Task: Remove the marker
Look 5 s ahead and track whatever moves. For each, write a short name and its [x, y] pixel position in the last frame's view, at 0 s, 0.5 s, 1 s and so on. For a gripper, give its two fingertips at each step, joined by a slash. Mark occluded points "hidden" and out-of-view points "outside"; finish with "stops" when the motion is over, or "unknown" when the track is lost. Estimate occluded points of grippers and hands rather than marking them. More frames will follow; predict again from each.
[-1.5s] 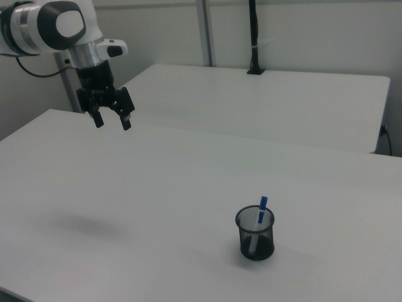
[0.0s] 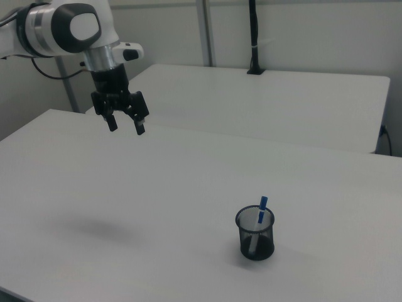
blue and white marker: [258, 226] [258, 226] [258, 226] [257, 226] [257, 225] [258, 214] [259, 202] [239, 201] [209, 205] [199, 223] [209, 237]
gripper: [142, 134]/[116, 131] [174, 141]/[147, 138] [237, 165]/[207, 160] [273, 194]/[249, 190] [269, 200]/[259, 198] [272, 203]/[266, 202] [271, 186]/[265, 185] [259, 152]/[253, 152] [216, 176]/[211, 176] [201, 202]/[196, 201] [204, 191]/[176, 186]

